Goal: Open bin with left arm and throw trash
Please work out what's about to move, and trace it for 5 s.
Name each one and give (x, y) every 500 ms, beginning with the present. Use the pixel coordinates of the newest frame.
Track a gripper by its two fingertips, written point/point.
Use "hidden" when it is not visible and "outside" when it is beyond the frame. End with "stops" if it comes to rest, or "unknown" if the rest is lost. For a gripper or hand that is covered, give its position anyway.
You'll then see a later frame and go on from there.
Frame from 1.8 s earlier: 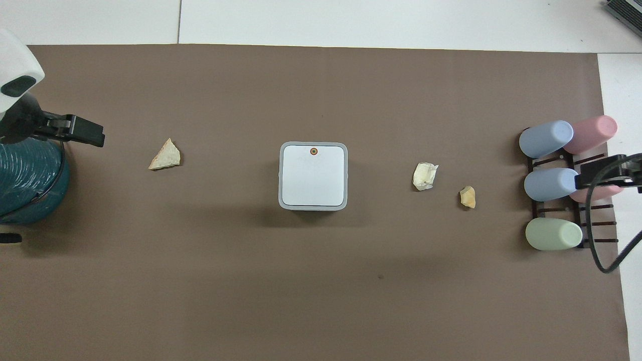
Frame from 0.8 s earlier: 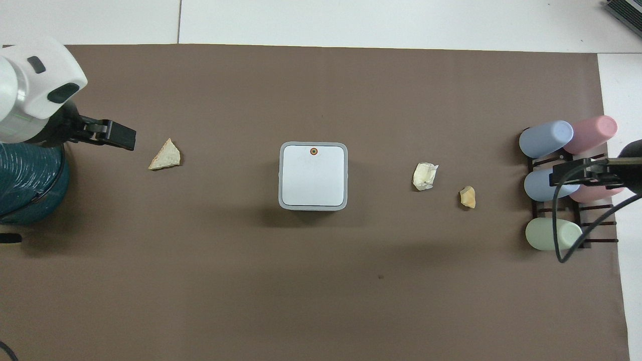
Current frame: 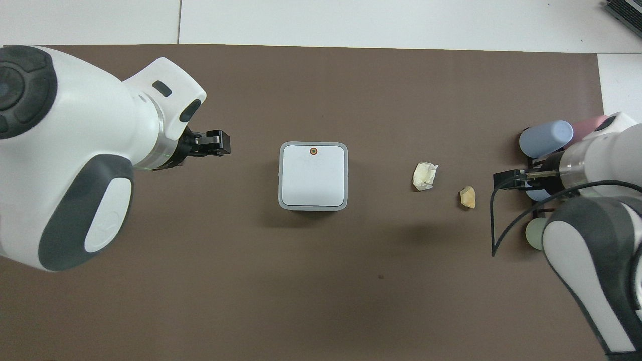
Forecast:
white bin lid: (313, 175) (313, 175) (313, 175) (313, 175) (313, 175) (313, 177) (313, 195) stops
small tan scrap: (467, 197) (467, 197) (467, 197) (467, 197) (470, 194) (485, 177) (492, 169) (459, 161) (353, 159) (320, 165) (309, 181)
robot's left gripper: (232, 147)/(211, 152) (273, 141)/(273, 142) (294, 150)/(294, 150) (305, 159)/(305, 159) (316, 163)/(315, 164) (322, 161)/(316, 164) (290, 131)/(277, 139) (232, 120)/(215, 126) (213, 142)/(179, 147) (195, 151)/(159, 151) (179, 151)/(143, 151)
robot's right gripper: (512, 177)/(471, 179) (484, 178)/(447, 181) (486, 189)/(452, 194) (476, 193)/(454, 196) (466, 192)/(462, 193) (480, 174)/(477, 174) (493, 169)/(490, 169) (420, 157)/(416, 156) (344, 156)/(341, 155) (332, 165)/(317, 161) (343, 167)/(306, 156)

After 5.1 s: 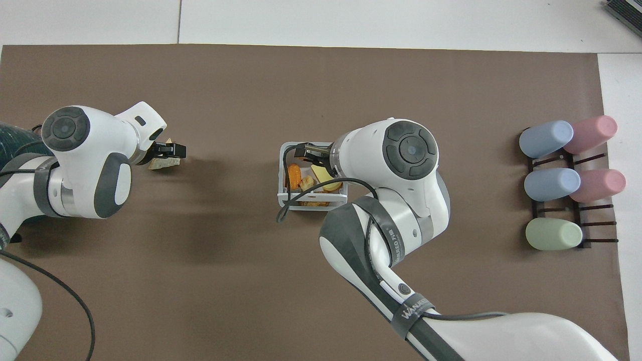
triangular beige scrap: (166, 156) (166, 156) (164, 155) (161, 139) (204, 139) hidden hidden hidden hidden (301, 167) (301, 167)
crumpled white scrap: hidden hidden hidden (425, 175) (425, 175) (426, 175) (428, 174) (439, 167) (414, 154) (339, 151) (325, 162)
robot's left gripper: (178, 152)/(142, 152) (181, 159)/(149, 159) (171, 155)/(160, 155) (172, 135)/(166, 135) (214, 137)/(207, 138) (282, 162)/(276, 164) (315, 161)/(303, 166) (334, 161)/(299, 173) (290, 130)/(252, 147) (215, 118)/(171, 130) (163, 121)/(116, 123)
robot's right gripper: (343, 167)/(306, 155) (376, 148)/(337, 135) (457, 150)/(418, 144) (458, 175)/(423, 167) (450, 177)/(421, 170) (433, 176)/(427, 174) (437, 158)/(437, 158) (457, 156)/(456, 155) (423, 138)/(422, 137) (336, 148)/(335, 148) (338, 166)/(319, 157)

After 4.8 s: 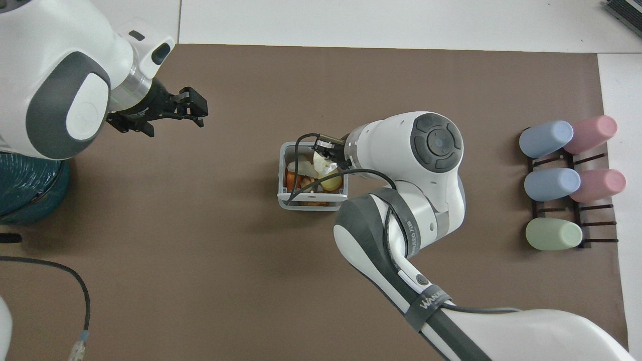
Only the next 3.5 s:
robot's left gripper: (173, 120)/(127, 125) (153, 124)/(105, 123) (133, 142)/(83, 140) (109, 160)/(58, 157) (108, 163)/(56, 161) (103, 145)/(50, 142) (100, 142)/(46, 139) (97, 141)/(43, 138)
robot's right gripper: (334, 163)/(323, 158) (358, 156)/(322, 142) (459, 131)/(414, 123) (557, 148)/(503, 143) (623, 177)/(565, 171) stops

